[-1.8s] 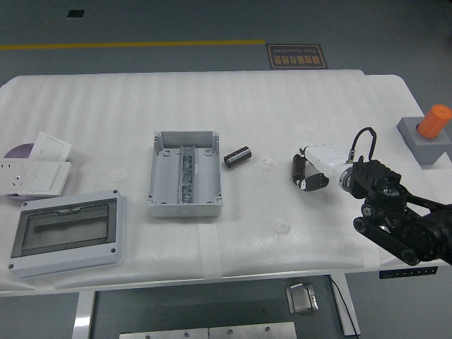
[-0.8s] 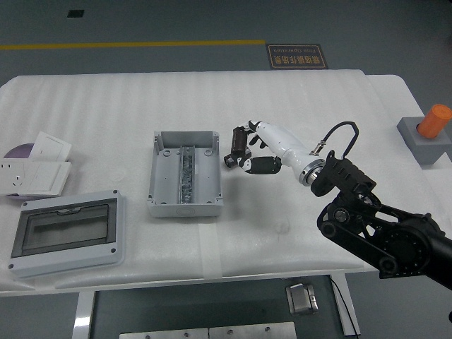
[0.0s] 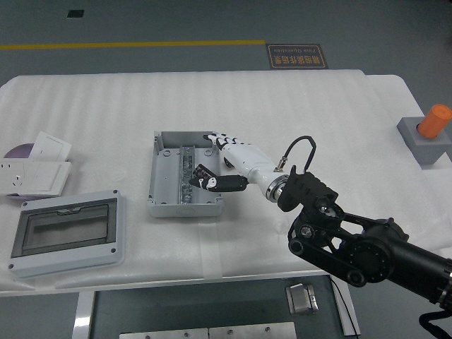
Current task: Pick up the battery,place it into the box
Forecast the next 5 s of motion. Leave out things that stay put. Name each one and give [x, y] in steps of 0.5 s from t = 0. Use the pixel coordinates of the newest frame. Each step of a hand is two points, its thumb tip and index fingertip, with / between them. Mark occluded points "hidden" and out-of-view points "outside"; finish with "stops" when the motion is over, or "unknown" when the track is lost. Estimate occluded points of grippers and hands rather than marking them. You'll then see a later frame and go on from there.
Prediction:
white robot hand: [190, 182]/[204, 136] [221, 167]/[231, 122] [233, 166]/[235, 129] [234, 169]/[231, 140] [237, 164]/[232, 138] [243, 161]/[237, 146] [242, 161]/[236, 148] [238, 166]/[233, 141] [235, 169]/[231, 135] [240, 167]/[237, 144] [240, 168]/[237, 153]

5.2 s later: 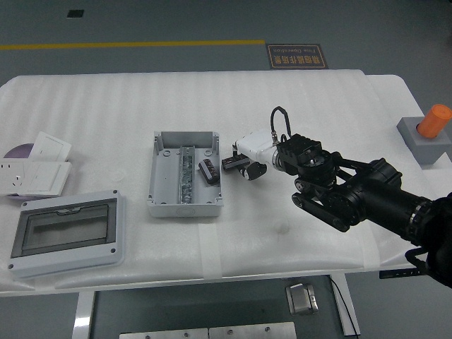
black cylindrical battery: [236, 162] [237, 161] [245, 159] [257, 153] [247, 133] [209, 147] [193, 175] [186, 184] stops
white robot hand: [239, 169]/[235, 154] [240, 168]/[236, 154] [246, 166]/[245, 153] [257, 160]/[259, 146] [247, 141]/[250, 126] [210, 155]/[211, 137] [197, 173]/[200, 151] [213, 166]/[221, 132] [254, 144]/[270, 115] [268, 153]/[283, 128] [263, 166]/[275, 142]

